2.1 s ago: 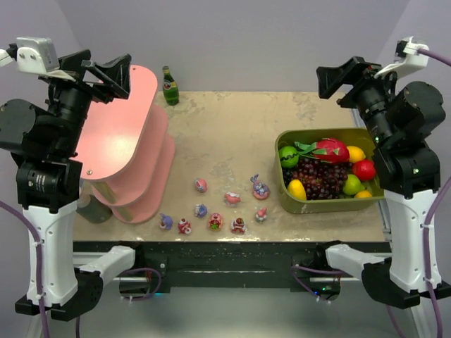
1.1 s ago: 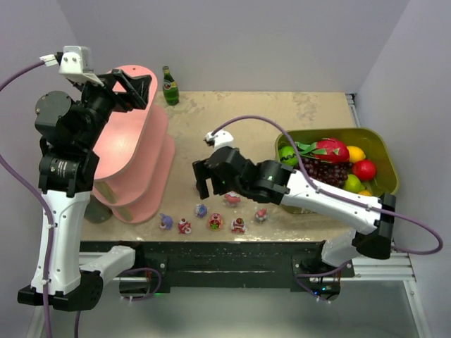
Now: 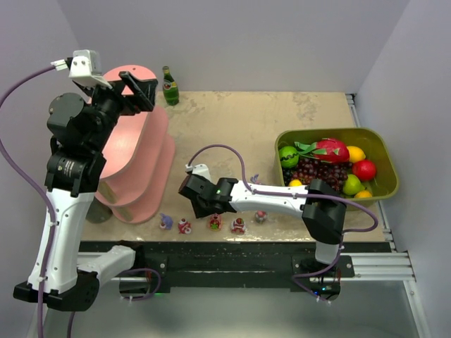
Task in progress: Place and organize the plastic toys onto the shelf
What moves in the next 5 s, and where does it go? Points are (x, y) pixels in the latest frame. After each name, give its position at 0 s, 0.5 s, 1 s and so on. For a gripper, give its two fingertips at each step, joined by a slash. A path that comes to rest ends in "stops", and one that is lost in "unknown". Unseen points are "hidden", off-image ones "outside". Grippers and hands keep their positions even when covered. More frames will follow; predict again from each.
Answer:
blue-purple long-eared bunny toy: hidden (201, 209) hidden (225, 179) (226, 179) (226, 179) (226, 179) (226, 179) (226, 179) (226, 179) (223, 154)
robot's left gripper: (124, 81)/(154, 80) (134, 82)/(162, 85) (146, 87)/(172, 92) (153, 93)/(178, 97) (154, 93)/(179, 98) (157, 93)/(182, 98) (208, 115)/(225, 128) (218, 165)/(230, 179) (222, 168)/(232, 180) (226, 167)/(233, 176) (230, 172)/(231, 172)
robot's right gripper: (198, 211)/(206, 208) (206, 199)/(207, 199) (221, 176)/(221, 176) (229, 171)/(229, 171) (227, 173)/(228, 169) (223, 171)/(232, 154) (260, 138)/(283, 132) (265, 139)/(288, 139) (265, 140)/(288, 140) (267, 140)/(290, 139) (269, 139)/(292, 139)

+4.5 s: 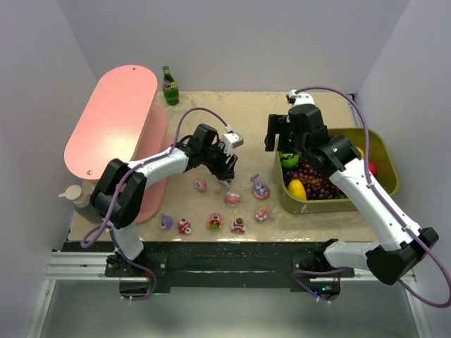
blue-purple long-eared bunny toy: (226, 179) (223, 154) (219, 129) (203, 97) (148, 76) (130, 81) stops
robot's left gripper: (226, 167)/(233, 176) (230, 172)/(231, 172) (225, 155)/(225, 156) (200, 80)/(200, 80) (139, 66)/(140, 66) (124, 70)/(125, 70) (126, 71)/(127, 71) (125, 71)/(129, 70) (122, 71)/(130, 70) (107, 70)/(136, 66) (95, 84)/(128, 82)
robot's right gripper: (267, 140)/(290, 139) (269, 139)/(292, 139) (271, 138)/(294, 138) (266, 139)/(288, 139) (263, 138)/(285, 137) (263, 139)/(285, 137) (261, 140)/(284, 138) (261, 140)/(284, 138) (262, 142)/(285, 140) (261, 142)/(286, 140) (259, 144)/(285, 144)

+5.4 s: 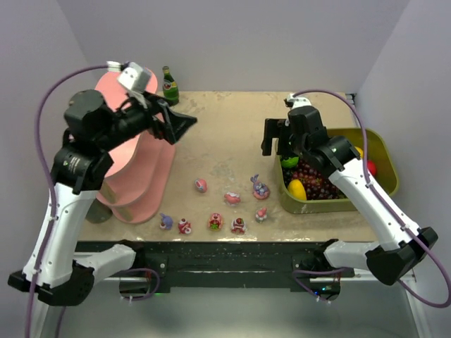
purple bunny toy with pink donut: (260, 189) (260, 189) (260, 189) (260, 189) (260, 189) (260, 189) (256, 188) (243, 155) (203, 122) (162, 107) (137, 108)
robot's left gripper: (173, 102)/(194, 118) (237, 129)/(260, 146) (240, 158)/(259, 166) (241, 179)/(256, 186) (247, 177)/(259, 182) (249, 177)/(257, 181) (252, 178)/(252, 178) (243, 144)/(243, 144) (193, 114)/(193, 114) (147, 93)/(147, 93) (122, 99)/(123, 99)
robot's right gripper: (263, 145)/(290, 144) (289, 142)/(318, 148) (309, 130)/(338, 139) (306, 129)/(336, 138) (305, 129)/(335, 138) (305, 130)/(335, 138) (305, 130)/(335, 138) (298, 131)/(328, 138) (282, 131)/(310, 136) (267, 125)/(293, 128) (260, 125)/(286, 126)

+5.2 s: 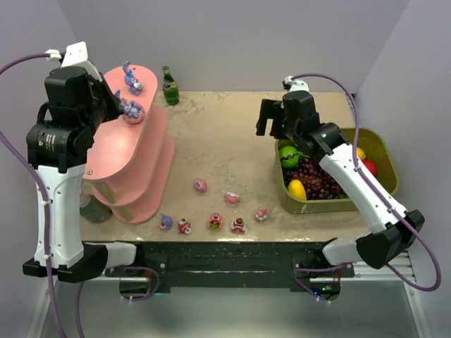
small purple bunny toy: (166, 222) (166, 222) (166, 222) (166, 222) (166, 222) (166, 222) (166, 222) (166, 222) hidden (168, 215) (172, 200)
robot's left gripper: (116, 100)/(116, 100) (106, 97)/(107, 97) (110, 101)/(110, 101) (107, 107)/(107, 107) (99, 109)/(110, 107) (82, 111)/(113, 105) (79, 100)/(114, 98) (96, 96)/(127, 96) (102, 98)/(132, 96) (99, 100)/(130, 97) (107, 99)/(137, 99)
robot's right gripper: (258, 124)/(284, 126) (253, 128)/(278, 129) (252, 127)/(277, 129) (252, 128)/(277, 129) (252, 129)/(277, 130) (250, 129)/(276, 130) (197, 175)/(217, 160) (170, 225)/(183, 204) (162, 224)/(174, 207) (165, 213)/(168, 209) (169, 203)/(172, 200)

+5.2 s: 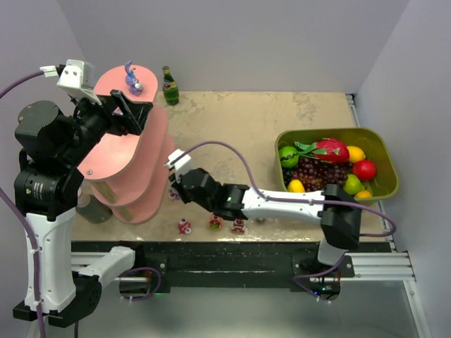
small purple bunny toy: (175, 192) hidden hidden hidden (230, 173) (230, 173) (230, 173) (231, 173) (238, 175) (244, 177) (244, 178)
robot's left gripper: (122, 98)/(150, 103) (145, 100)/(169, 108) (180, 108)/(200, 116) (190, 109)/(209, 117) (200, 112)/(217, 120) (218, 148)/(231, 162) (225, 151)/(233, 166) (229, 161)/(235, 174) (230, 165)/(234, 172) (233, 161)/(234, 161) (222, 156)/(234, 163)
robot's right gripper: (175, 184)/(178, 181) (223, 160)/(225, 158) (226, 168)/(228, 166) (223, 170)/(233, 162) (225, 162)/(244, 152) (264, 153)/(287, 155) (269, 150)/(292, 153) (270, 150)/(293, 153) (270, 147)/(293, 150) stops

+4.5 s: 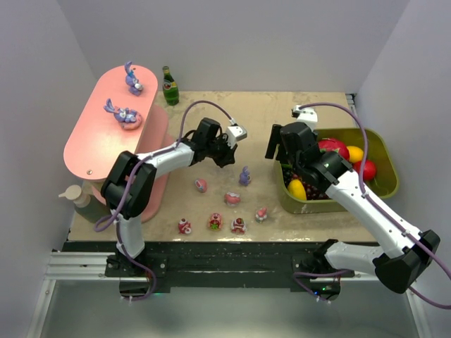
small purple bunny toy: (245, 177) (244, 178) (244, 178) (244, 178) (244, 178) (244, 178) (244, 179) (241, 173) (219, 145) (159, 133) (132, 135)
robot's left gripper: (233, 161)/(234, 161) (223, 157)/(233, 164) (236, 158)/(252, 163) (239, 167)/(255, 171) (239, 171)/(248, 173) (239, 173)/(248, 175) (239, 171)/(245, 172) (239, 167)/(240, 168) (213, 135)/(215, 136) (154, 127)/(156, 127) (116, 128)/(119, 128)
robot's right gripper: (271, 146)/(294, 149) (271, 146)/(294, 149) (274, 149)/(297, 153) (277, 149)/(300, 154) (277, 149)/(300, 154) (278, 149)/(301, 154) (278, 150)/(301, 154) (278, 149)/(301, 153) (272, 147)/(294, 151) (264, 147)/(285, 150) (260, 143)/(281, 146)

